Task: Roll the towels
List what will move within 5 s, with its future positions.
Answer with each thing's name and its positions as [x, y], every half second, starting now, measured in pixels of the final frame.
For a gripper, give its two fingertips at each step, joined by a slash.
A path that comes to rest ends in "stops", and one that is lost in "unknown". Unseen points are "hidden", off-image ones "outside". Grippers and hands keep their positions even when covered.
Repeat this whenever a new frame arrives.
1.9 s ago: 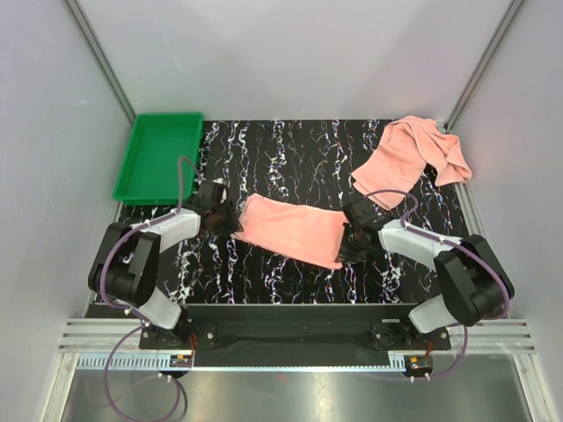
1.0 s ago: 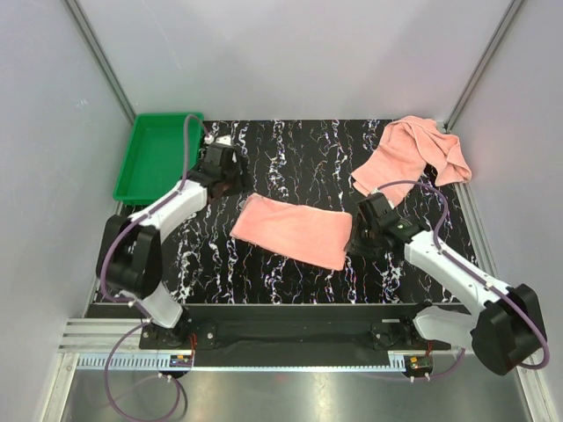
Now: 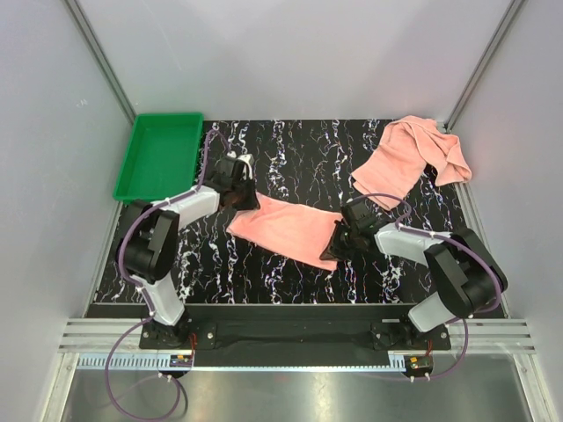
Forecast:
folded pink towel: [288, 230] [288, 230] [288, 230] [292, 231] [298, 230] [305, 229] [310, 231] [310, 230] [310, 230] [309, 230] [301, 229]
robot's left gripper: [259, 206]/[259, 206] [253, 192]/[253, 192] [226, 200]/[251, 197] [243, 211]/[262, 210] [259, 227]/[277, 226] [249, 227]/[269, 225] [246, 212]/[275, 212] [330, 236]/[357, 251] [347, 250]/[371, 266] [357, 254]/[369, 261] [343, 260]/[344, 260]
robot's right gripper: [322, 258]/[322, 258] [316, 255]/[316, 255] [316, 255]/[316, 255] [328, 256]/[328, 256] [324, 239]/[324, 239] [334, 230]/[336, 231] [340, 197]/[363, 211] [385, 196]/[411, 215] [394, 205]/[420, 226] [397, 210]/[423, 231] [394, 210]/[420, 230]

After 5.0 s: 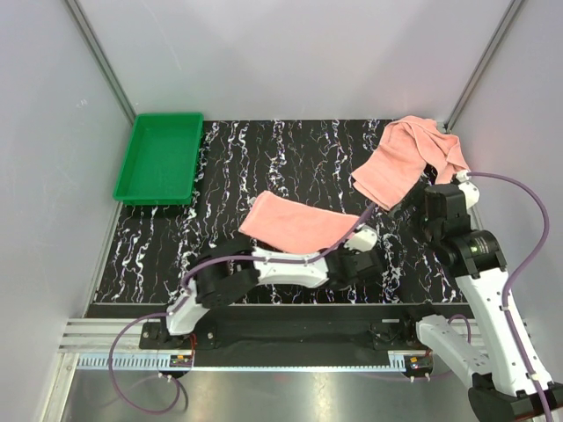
folded pink towel: [301, 229] [293, 227] [285, 225] [278, 225] [275, 226] [269, 227] [266, 227] stops
robot's left gripper: [340, 260]/[341, 261] [314, 258]/[316, 259] [305, 253]/[306, 253] [290, 256]/[291, 255] [284, 257]/[285, 256] [276, 261]/[277, 259] [248, 256]/[266, 249] [282, 251]/[306, 264] [268, 251]/[293, 263] [265, 259]/[286, 266] [275, 263]/[280, 265]
robot's right gripper: [393, 209]/[419, 229] [364, 219]/[378, 231] [350, 228]/[352, 230] [325, 236]/[328, 238] [311, 234]/[314, 236] [303, 234]/[305, 235] [300, 233]/[301, 234] [299, 232]/[301, 233] [298, 232]/[300, 233] [296, 230]/[298, 231] [306, 227]/[315, 231]

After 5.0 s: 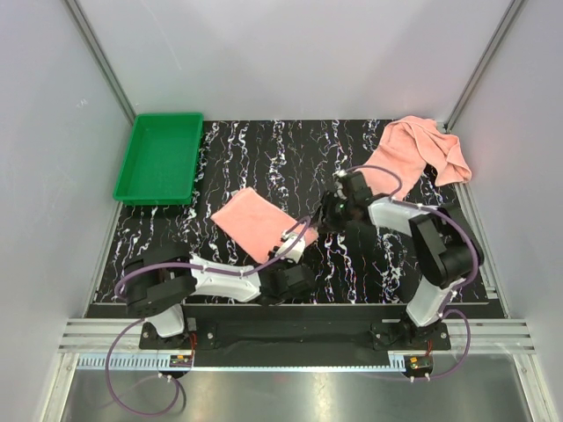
folded pink towel: [264, 229] [290, 238] [299, 243] [298, 244] [292, 244] [284, 244] [277, 244] [276, 244] [275, 251] [270, 252] [268, 253]
robot's left gripper: [276, 264]/[281, 265] [306, 275]/[310, 276] [318, 270]/[321, 269] [318, 272]/[321, 270] [306, 276]/[320, 268] [288, 260]/[311, 263] [291, 265]/[312, 275] [299, 270]/[301, 271] [289, 275]/[291, 275] [282, 279]/[284, 278] [282, 278]/[284, 277]
robot's right gripper: [309, 225]/[319, 230] [346, 197]/[372, 206] [342, 242]/[363, 255] [323, 252]/[335, 258] [319, 249]/[321, 249] [309, 250]/[312, 250] [308, 251]/[310, 251] [304, 252]/[315, 253] [305, 236]/[321, 239] [313, 223]/[332, 228] [303, 242]/[317, 250]

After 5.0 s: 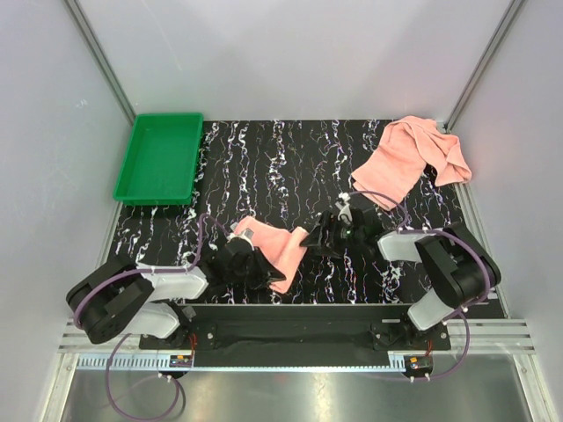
folded pink towel: [267, 253] [265, 254] [266, 254] [276, 242] [279, 246] [278, 248] [278, 248] [278, 248] [288, 251] stops
robot's left gripper: [283, 278]/[284, 277] [284, 278]/[285, 277] [280, 278]/[287, 274] [269, 273]/[285, 271] [286, 260]/[306, 272] [302, 265]/[320, 281] [296, 269]/[311, 280] [302, 273]/[303, 274] [300, 278]/[302, 279] [291, 270]/[293, 271] [287, 271]/[289, 270]
robot's right gripper: [301, 244]/[315, 252] [285, 247]/[295, 252] [287, 247]/[291, 249] [302, 242]/[307, 243] [309, 245]/[315, 245] [310, 246]/[316, 246] [310, 246]/[316, 246] [307, 246]/[324, 247] [337, 208]/[364, 215] [330, 221]/[353, 230] [313, 241]/[329, 251]

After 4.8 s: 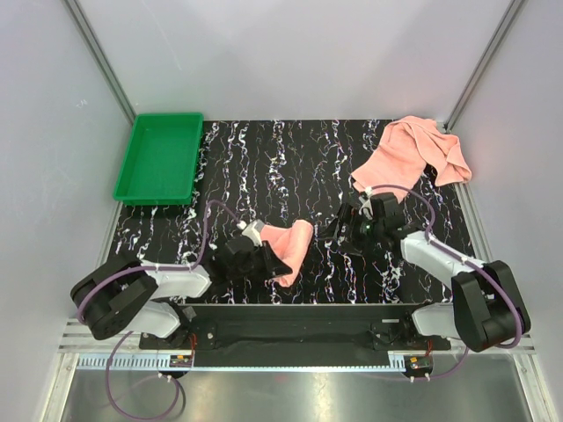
folded pink towel: [285, 251] [282, 252] [278, 253] [275, 253] [292, 251] [307, 257] [311, 259] [310, 258] [310, 258] [304, 255] [297, 252]
robot's left gripper: [289, 270]/[291, 270] [280, 273]/[281, 272] [277, 274]/[278, 272] [280, 274]/[289, 266] [273, 265]/[293, 266] [311, 269]/[335, 288] [325, 272]/[346, 294] [317, 273]/[328, 281] [314, 276]/[318, 279] [298, 273]/[303, 275] [294, 267]/[298, 268]
robot's right gripper: [319, 237]/[337, 248] [295, 250]/[311, 259] [282, 247]/[293, 253] [286, 249]/[290, 250] [312, 248]/[317, 249] [328, 252]/[334, 253] [329, 254]/[336, 254] [327, 254]/[336, 255] [325, 246]/[349, 247] [353, 209]/[381, 218] [336, 229]/[359, 239]

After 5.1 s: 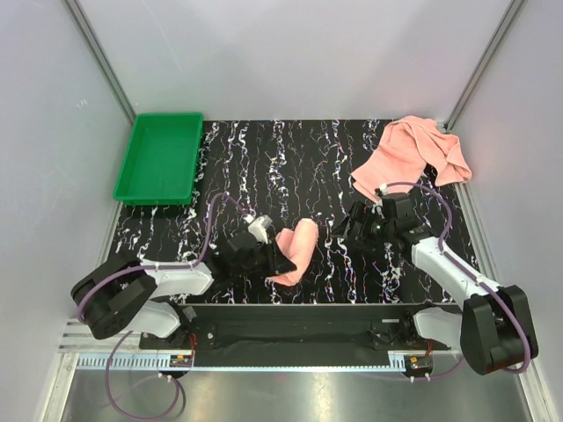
folded pink towel: [296, 251] [296, 253] [296, 255] [296, 254] [297, 250] [300, 249] [298, 248] [280, 233] [235, 184] [176, 141] [167, 123]
robot's left gripper: [292, 267]/[296, 267] [294, 268]/[296, 267] [295, 269]/[297, 267] [287, 269]/[298, 263] [275, 265]/[294, 261] [291, 260]/[299, 259] [295, 259]/[296, 258] [278, 248]/[279, 248] [229, 191]/[230, 190] [183, 153]/[183, 151] [171, 124]/[171, 123]
robot's right gripper: [333, 233]/[353, 243] [315, 243]/[331, 252] [300, 249]/[311, 254] [302, 246]/[308, 248] [300, 246]/[308, 247] [302, 244]/[310, 244] [298, 245]/[321, 245] [324, 220]/[354, 224] [336, 229]/[366, 235] [334, 244]/[363, 250] [327, 250]/[355, 255]

